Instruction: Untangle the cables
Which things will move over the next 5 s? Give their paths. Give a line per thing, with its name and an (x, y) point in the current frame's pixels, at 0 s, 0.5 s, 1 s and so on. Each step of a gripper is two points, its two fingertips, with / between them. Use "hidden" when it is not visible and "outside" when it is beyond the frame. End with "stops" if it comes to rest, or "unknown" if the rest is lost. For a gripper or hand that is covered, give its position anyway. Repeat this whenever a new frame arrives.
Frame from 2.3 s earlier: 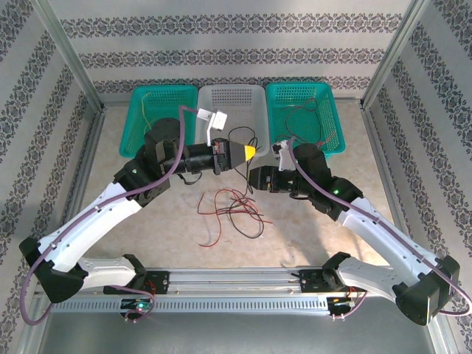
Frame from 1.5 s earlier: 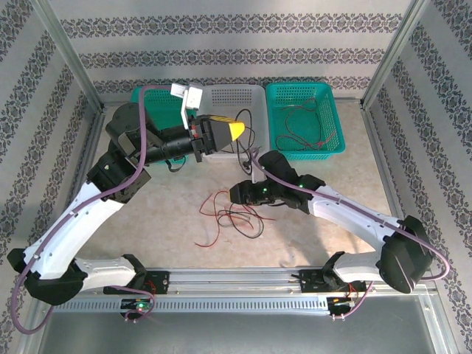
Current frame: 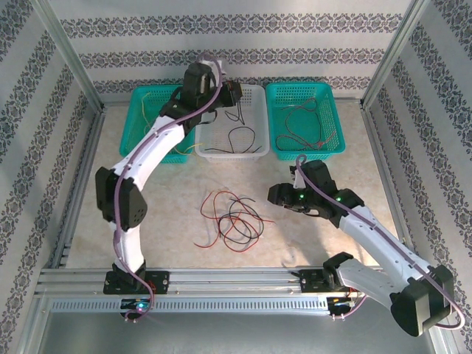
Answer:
red cable: (234, 223) (234, 223) (234, 223) (234, 223) (229, 213) (231, 192) (239, 170) (239, 151) (238, 133) (254, 115) (247, 116)
robot's left gripper: (239, 89)/(239, 88) (229, 97)/(242, 95) (202, 145)/(210, 144) (192, 172)/(200, 170) (198, 169)/(206, 166) (230, 148)/(236, 149) (243, 150)/(247, 152) (251, 142)/(251, 143) (250, 101)/(250, 101) (250, 81)/(250, 81) (248, 77)/(248, 77)
robot's right gripper: (269, 196)/(279, 199) (269, 191)/(280, 194) (246, 206)/(256, 206) (233, 213)/(242, 213) (236, 203)/(236, 203) (239, 147)/(239, 147) (251, 117)/(252, 117) (250, 116)/(258, 120) (253, 141)/(263, 144) (236, 153)/(244, 154) (239, 154)/(239, 154)

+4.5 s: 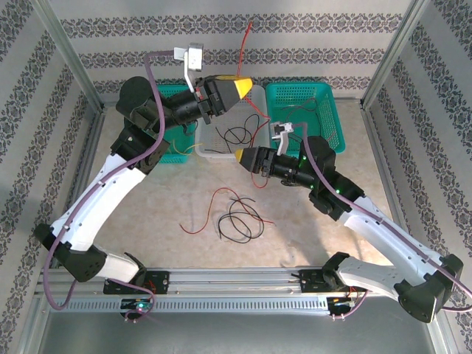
red cable: (254, 115) (247, 116) (250, 109) (288, 111) (308, 108) (305, 119) (302, 122) stops
robot's left gripper: (250, 82)/(250, 82) (248, 77)/(248, 77) (223, 83)/(223, 83) (195, 131)/(212, 126) (189, 177)/(206, 174) (197, 202)/(211, 200) (203, 208)/(211, 208) (208, 206)/(217, 206) (213, 196)/(213, 196) (200, 209)/(212, 210) (210, 214)/(210, 214)
robot's right gripper: (236, 153)/(244, 154) (239, 154)/(239, 154) (264, 146)/(265, 146) (297, 109)/(297, 109) (317, 96)/(317, 96) (313, 97)/(319, 104) (284, 142)/(293, 146) (276, 155)/(285, 159) (269, 159)/(280, 162) (263, 166)/(276, 170) (265, 173)/(279, 177)

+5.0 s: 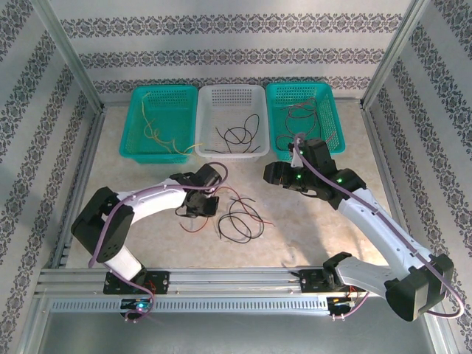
red cable: (224, 210) (233, 185) (242, 159) (249, 138) (251, 136) (267, 133) (282, 130) (294, 127) stops
black cable: (240, 222) (240, 220) (240, 217) (240, 215) (240, 215) (240, 215) (240, 215) (240, 215) (240, 215) (241, 214) (247, 188)
black cable: (237, 222) (238, 220) (239, 217) (239, 215) (239, 215) (239, 215) (239, 215) (239, 215) (239, 215) (241, 215) (253, 209)
robot's left gripper: (210, 213)/(210, 213) (228, 162)/(228, 162) (234, 142)/(235, 142) (230, 144)/(230, 144) (224, 144)/(233, 150) (207, 154)/(225, 161) (198, 172)/(216, 175) (198, 192)/(213, 193) (211, 217)/(220, 219) (217, 219)/(223, 221) (234, 188)/(234, 188)
robot's right gripper: (265, 173)/(279, 177) (256, 169)/(270, 171) (253, 154)/(267, 154) (257, 147)/(265, 147) (266, 141)/(266, 141) (301, 92)/(301, 92) (305, 100)/(309, 103) (295, 124)/(302, 128) (265, 192)/(273, 194) (268, 189)/(276, 191) (264, 182)/(274, 184)

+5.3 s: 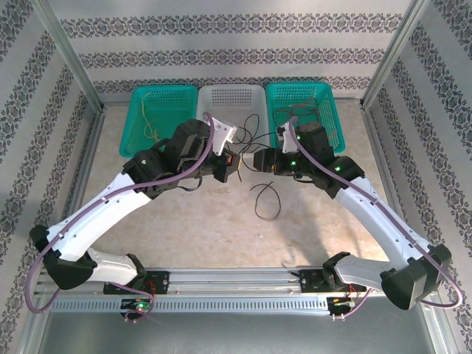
black cable: (254, 153) (239, 155) (243, 88) (235, 83) (235, 101) (234, 118) (234, 136) stops
black cable: (267, 201) (268, 203) (268, 203) (268, 203) (268, 203) (268, 203) (268, 203) (257, 185) (246, 168) (236, 152) (233, 146)
robot's left gripper: (240, 159)/(240, 159) (221, 147)/(221, 147) (210, 73)/(210, 73) (223, 75)/(224, 75) (215, 90)/(226, 89) (189, 124)/(203, 123) (185, 146)/(199, 146) (187, 146)/(200, 146) (196, 144)/(208, 144) (221, 144)/(230, 147) (227, 139)/(234, 142)
robot's right gripper: (253, 160)/(265, 162) (254, 154)/(259, 155) (253, 168)/(262, 170) (271, 183)/(282, 187) (275, 190)/(286, 193) (263, 189)/(272, 191) (263, 188)/(269, 189) (267, 190)/(267, 191) (258, 174)/(258, 174) (234, 134)/(235, 134) (232, 121)/(232, 121)

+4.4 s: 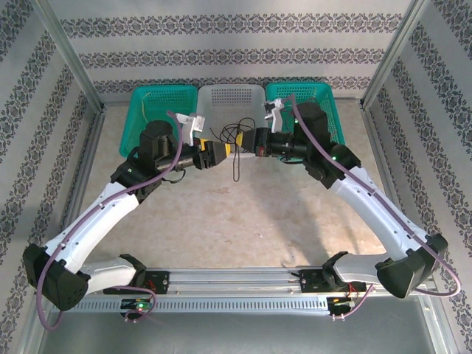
black cable: (237, 153) (233, 147) (230, 141) (231, 137) (205, 117) (204, 107) (209, 101) (223, 128) stops
robot's left gripper: (220, 145)/(230, 147) (227, 140)/(234, 143) (228, 135)/(232, 137) (234, 130)/(234, 130) (184, 83)/(184, 83) (179, 48)/(179, 48) (194, 70)/(194, 70) (200, 80)/(215, 77) (191, 82)/(209, 78) (139, 126)/(170, 124) (113, 173)/(142, 167)
robot's right gripper: (237, 140)/(237, 140) (233, 122)/(233, 122) (231, 121)/(231, 121) (234, 124)/(234, 125) (240, 149)/(240, 150) (264, 169)/(273, 173) (277, 174)/(287, 179) (283, 168)/(294, 173) (284, 157)/(296, 161) (289, 152)/(309, 160) (316, 166)/(342, 175)

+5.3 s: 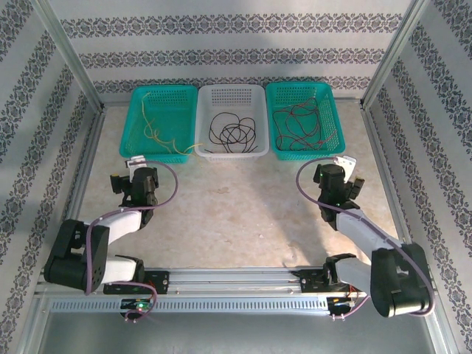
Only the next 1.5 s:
robot's left gripper: (117, 175)/(144, 170) (135, 172)/(161, 170) (134, 164)/(160, 162) (135, 165)/(161, 164)
robot's right gripper: (328, 168)/(354, 178) (312, 161)/(338, 165) (312, 158)/(337, 161) (311, 158)/(336, 161)

